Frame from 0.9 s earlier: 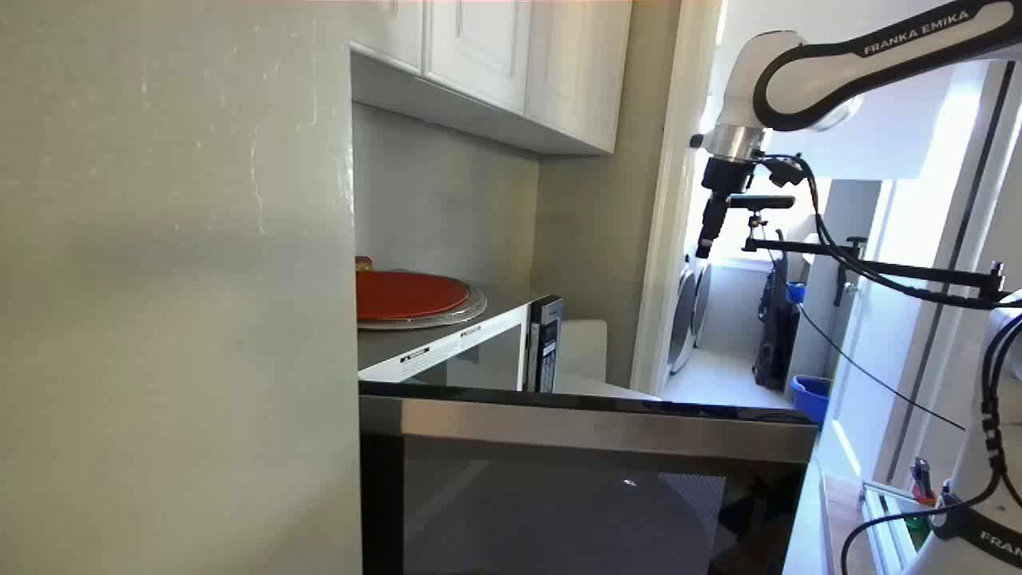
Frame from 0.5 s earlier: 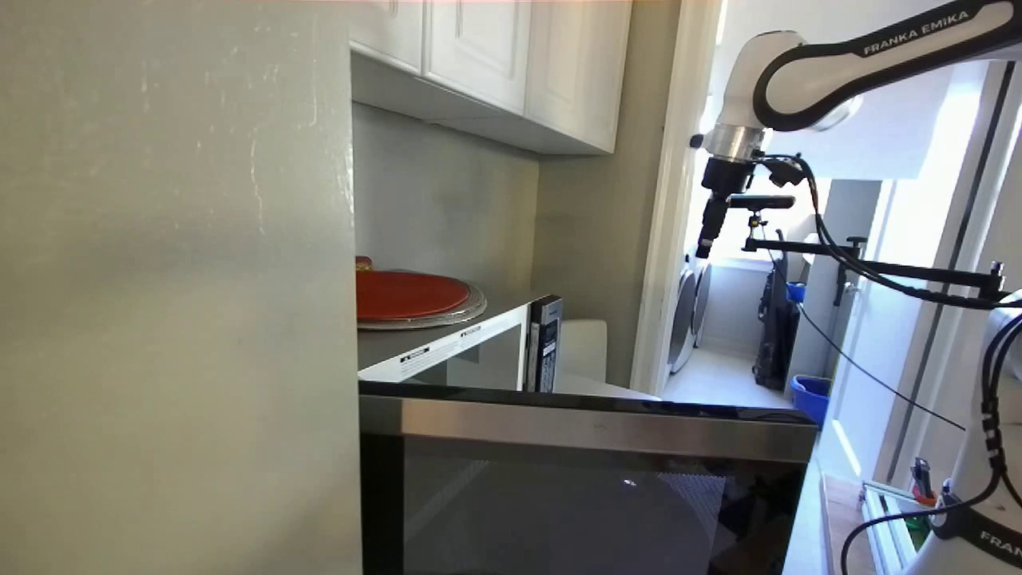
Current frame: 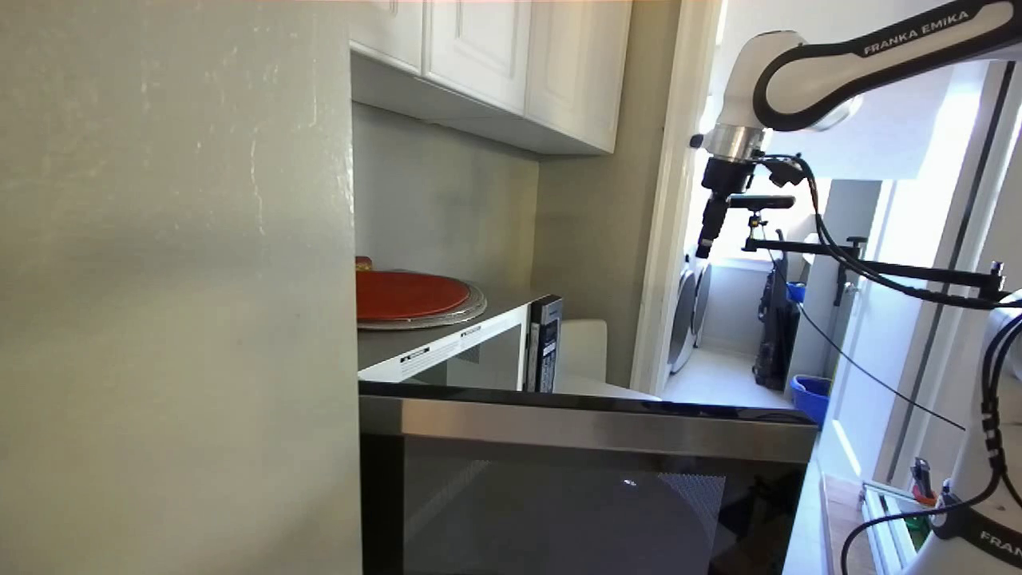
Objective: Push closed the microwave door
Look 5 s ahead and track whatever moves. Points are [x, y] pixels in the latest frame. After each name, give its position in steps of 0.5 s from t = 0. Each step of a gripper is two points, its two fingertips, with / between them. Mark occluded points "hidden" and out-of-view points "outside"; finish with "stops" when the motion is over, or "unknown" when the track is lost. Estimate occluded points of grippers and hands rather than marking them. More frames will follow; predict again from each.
gripper: [702, 244]/[700, 257] [684, 244]/[687, 254] [706, 237]/[712, 252] [659, 222]/[658, 246] [642, 218]/[638, 238] [650, 218]/[630, 225] [713, 236]/[676, 236] [753, 338]/[717, 359] [748, 360]/[715, 383] [756, 427]/[739, 443] [752, 463]/[752, 463]

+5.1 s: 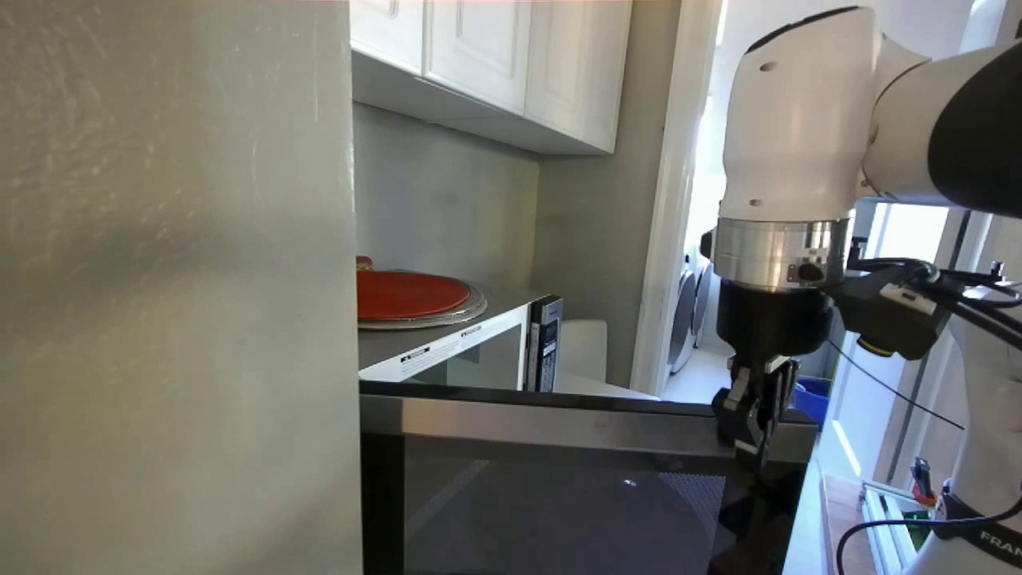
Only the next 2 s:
black glass microwave door: [581, 508] [556, 484] [502, 457] [461, 438] [468, 441]
gripper: [747, 464]/[747, 465] [708, 431]/[708, 431] [631, 370]/[631, 370] [665, 413]/[664, 413] [784, 367]/[781, 376]

